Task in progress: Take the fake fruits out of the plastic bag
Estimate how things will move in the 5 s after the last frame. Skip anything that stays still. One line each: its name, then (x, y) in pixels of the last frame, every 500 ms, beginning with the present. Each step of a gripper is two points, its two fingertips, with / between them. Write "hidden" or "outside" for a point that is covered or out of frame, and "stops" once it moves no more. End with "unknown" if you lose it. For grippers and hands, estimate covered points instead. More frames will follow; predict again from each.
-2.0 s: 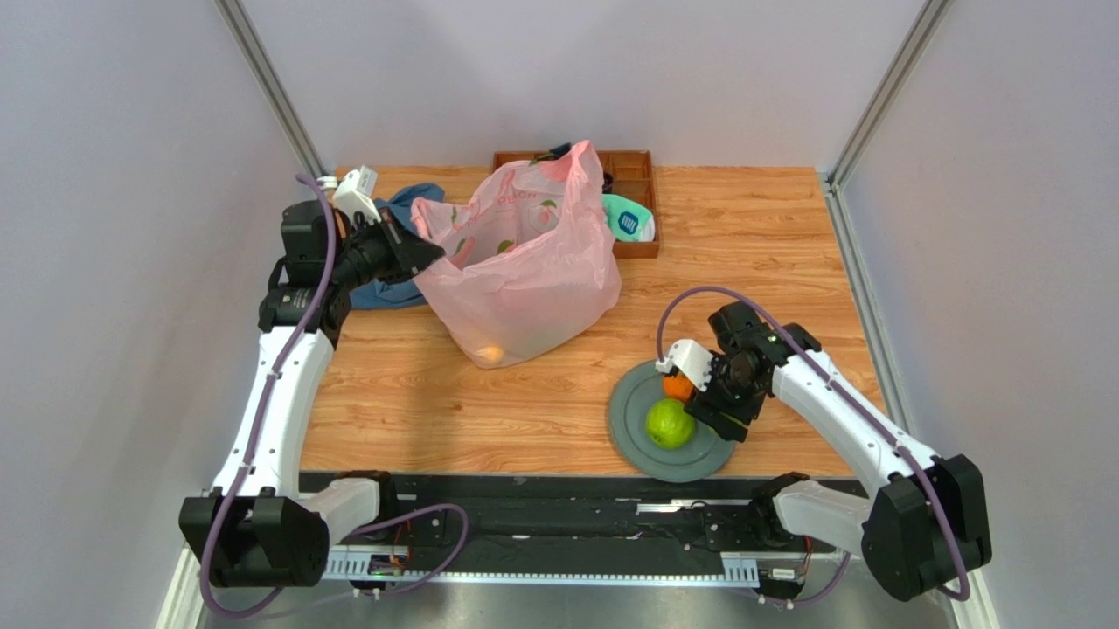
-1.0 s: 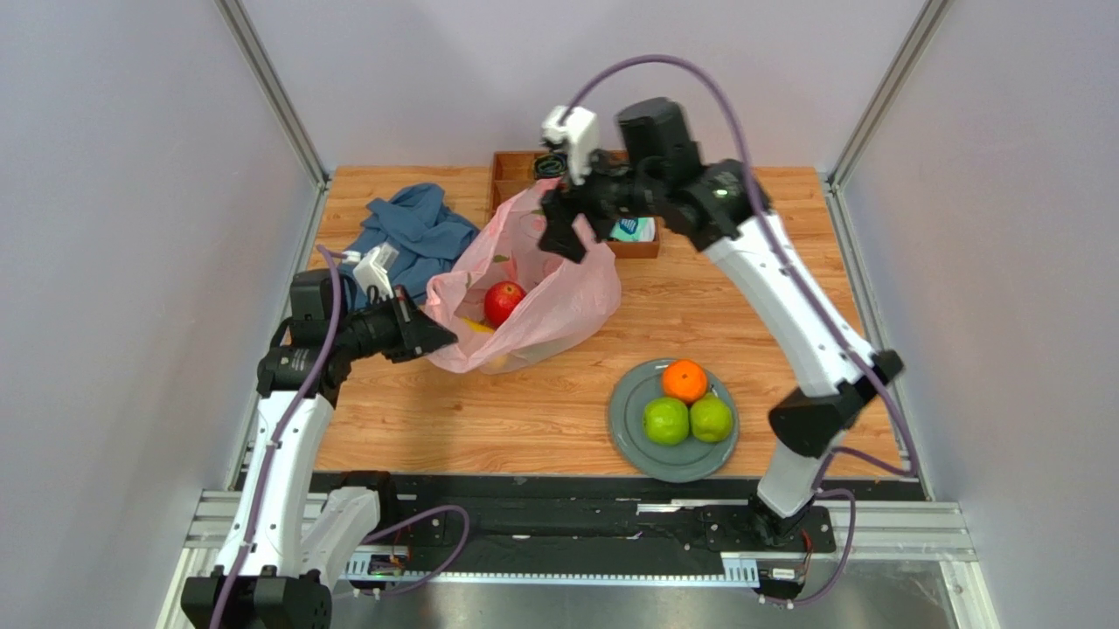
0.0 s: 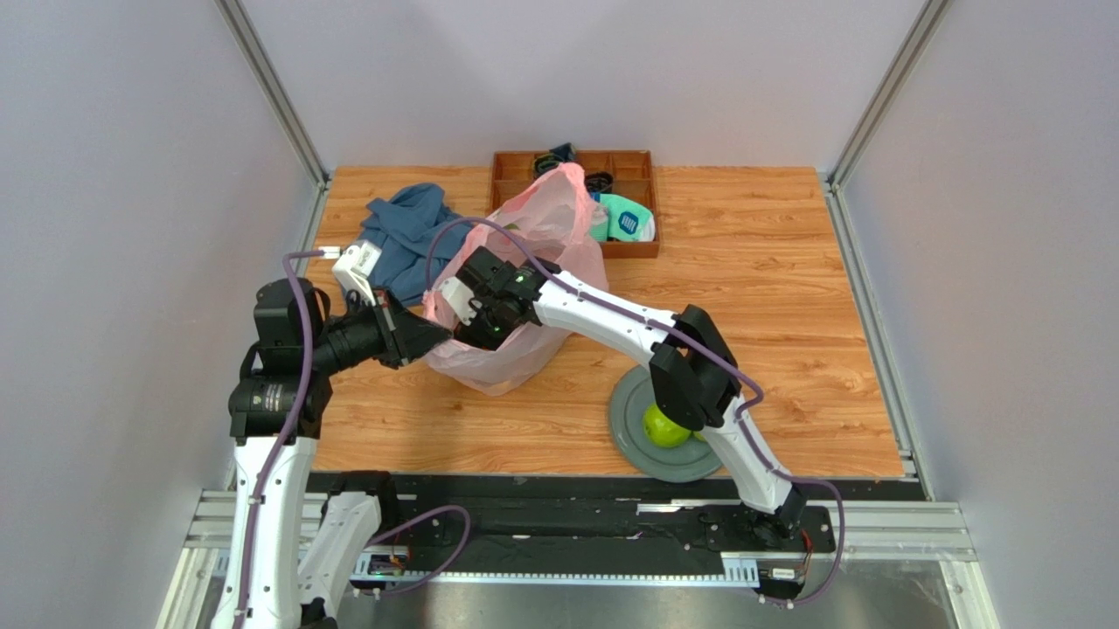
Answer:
pink plastic bag: (514, 288) (507, 297) (508, 296) (513, 306) (521, 321) (511, 298) (502, 297) (498, 290) (496, 288) (491, 292) (486, 295)
yellow mango: hidden hidden hidden (505, 307) (530, 306) (538, 276) (534, 230) (625, 253) (655, 286) (635, 348) (629, 383)
robot's left gripper: (451, 330)/(451, 330) (450, 326)/(450, 326) (450, 321)/(450, 321) (454, 294)/(454, 294) (422, 229)/(422, 229) (409, 209)/(409, 209) (450, 297)/(450, 297) (433, 234)/(433, 234) (433, 247)/(433, 247) (426, 263)/(426, 263) (417, 281)/(417, 281)
robot's right gripper: (486, 381)/(507, 344) (483, 383)/(503, 343) (489, 367)/(499, 339) (548, 337)/(555, 306) (549, 329)/(557, 297) (545, 303)/(557, 275) (534, 250)/(552, 231) (599, 231)/(619, 202) (678, 339)/(691, 313) (655, 368)/(633, 341) (651, 375)/(623, 359)

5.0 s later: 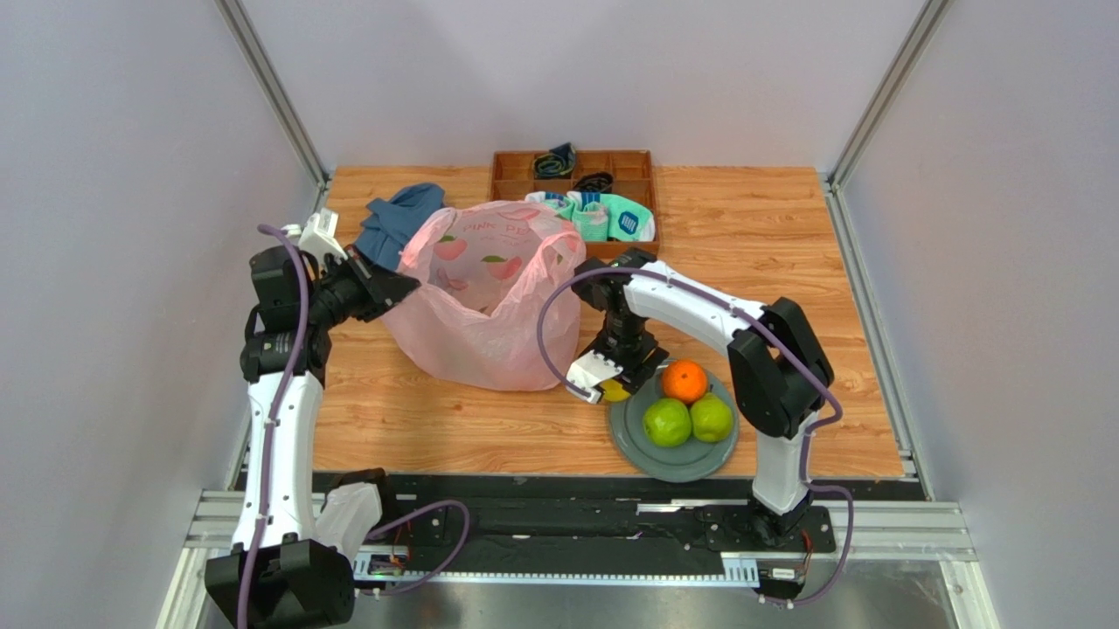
pink plastic bag: (486, 295) (485, 295) (484, 295) (484, 295) (487, 297) (488, 310) (476, 379) (469, 392) (476, 382) (476, 376) (476, 366)
red apple: hidden hidden hidden hidden hidden hidden hidden (500, 411) (505, 390) (499, 350) (650, 407)
robot's left gripper: (417, 281)/(417, 281) (413, 281)/(413, 281) (412, 280)/(412, 280) (414, 280)/(414, 280) (423, 283)/(423, 283) (423, 297)/(423, 297) (416, 339)/(416, 339) (425, 361)/(425, 361) (427, 364)/(427, 364) (428, 346)/(428, 346) (403, 308)/(403, 308)
robot's right gripper: (651, 375)/(623, 359) (648, 372)/(622, 358) (664, 387)/(624, 362) (619, 331)/(583, 293) (553, 278)/(555, 210) (470, 315)/(478, 295) (462, 476)/(464, 421) (488, 421)/(503, 369) (500, 409)/(514, 371) (465, 367)/(473, 316) (632, 392)/(629, 339)

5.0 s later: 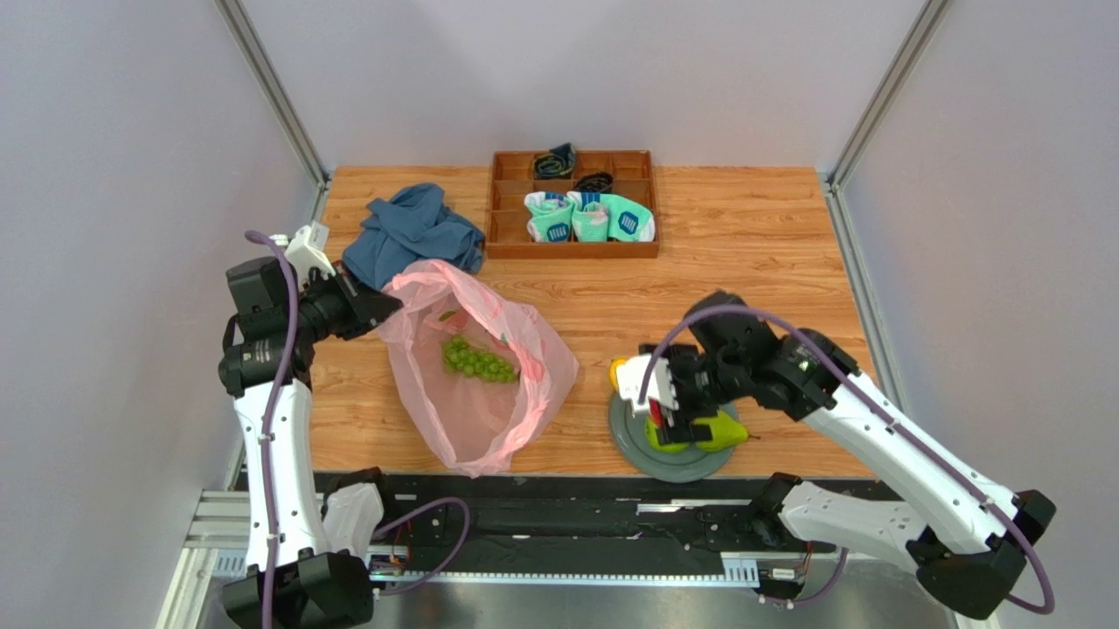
pink plastic bag: (476, 365) (476, 370) (476, 370) (474, 370) (476, 372) (500, 383) (510, 390) stops
round green fruit: (668, 428) (668, 428) (682, 435) (684, 444) stops
red apple: (666, 414) (649, 416) (646, 420) stops
robot's left gripper: (400, 301)/(400, 301) (403, 308)/(403, 308) (404, 309)/(404, 309) (405, 311)/(405, 311) (416, 335)/(416, 335) (421, 330)/(421, 330) (438, 349)/(438, 349) (435, 349)/(435, 349) (434, 350)/(434, 350) (432, 347)/(432, 347) (423, 346)/(423, 346)
robot's right gripper: (660, 431)/(650, 379) (638, 442)/(622, 399) (639, 445)/(619, 402) (638, 441)/(614, 393) (514, 320)/(512, 266) (550, 448)/(547, 428) (519, 396)/(519, 371) (523, 391)/(530, 347) (549, 385)/(557, 350) (512, 376)/(518, 348) (612, 370)/(619, 337)

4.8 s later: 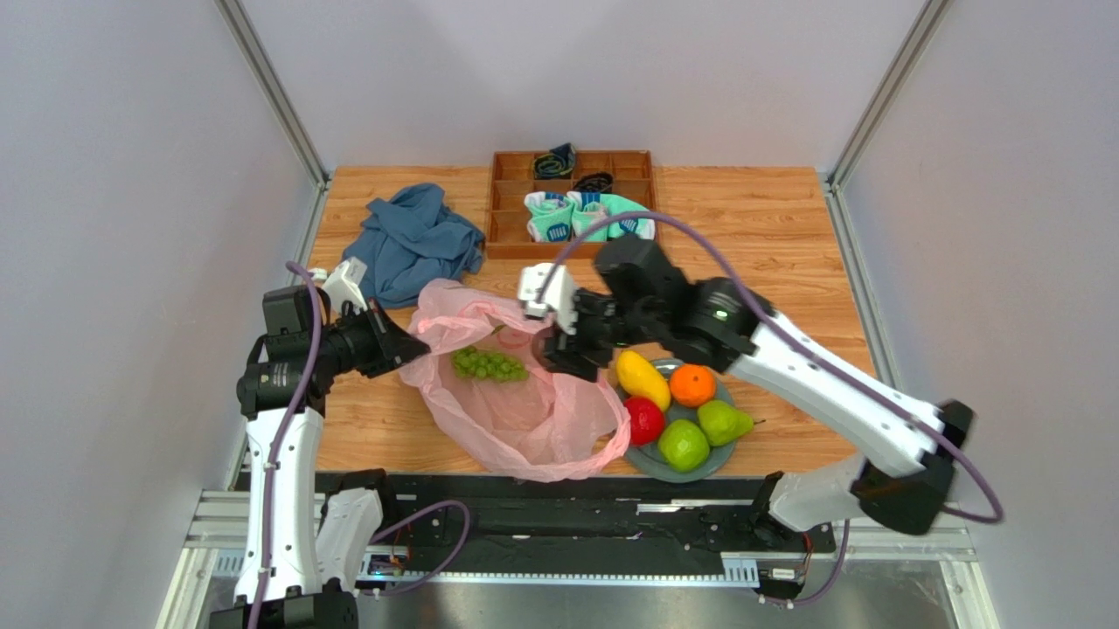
pink plastic bag: (514, 384) (511, 383) (511, 384) (512, 385) (510, 377) (500, 365) (504, 362) (507, 348) stops
dark purple round fruit: (554, 349) (628, 386) (677, 406) (682, 402) hidden hidden (682, 402) stops
bunch of green grapes: (488, 365) (488, 365) (488, 365) (488, 365) (485, 366) hidden (493, 332) (545, 328) (649, 374) (672, 387) (666, 385)
robot's right gripper: (548, 366)/(553, 332) (665, 426)/(672, 398) (643, 404)/(658, 351) (499, 376)/(502, 355) (482, 383)/(504, 346) (475, 372)/(489, 344) (482, 350)/(483, 347) (533, 346)/(533, 343) (673, 375)/(673, 372) (693, 392)/(693, 389) (681, 408)/(688, 372)

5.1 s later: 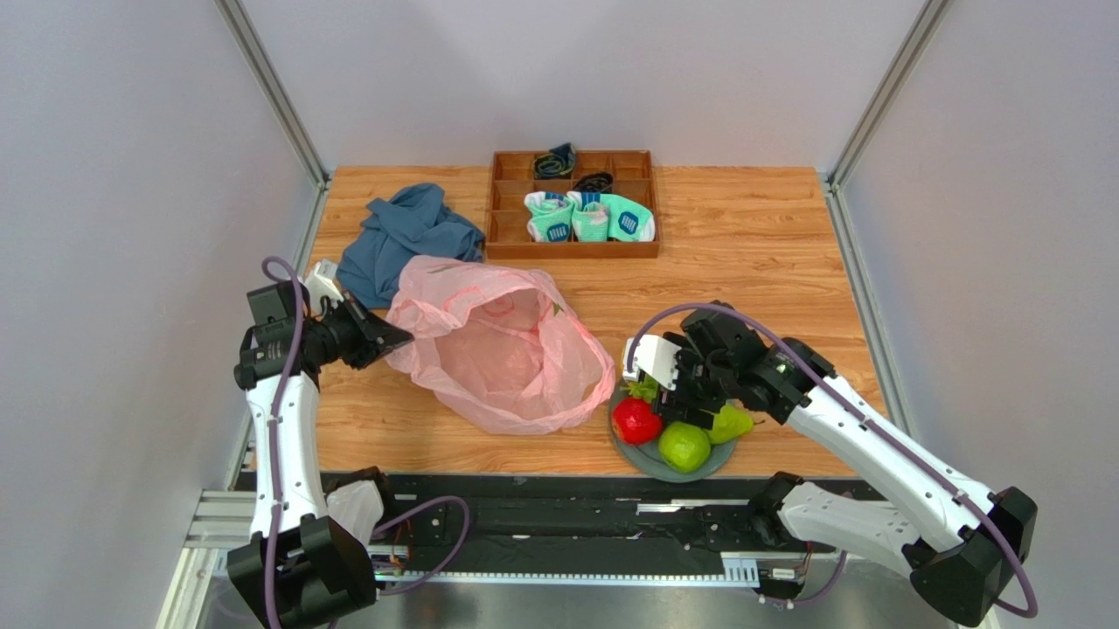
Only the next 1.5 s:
robot's left gripper: (410, 336)/(410, 336) (411, 337)/(411, 337) (395, 342)/(423, 319) (369, 294)/(406, 283)
robot's right gripper: (679, 412)/(686, 371) (663, 390)/(674, 346) (710, 263)/(764, 249) (726, 282)/(781, 285)

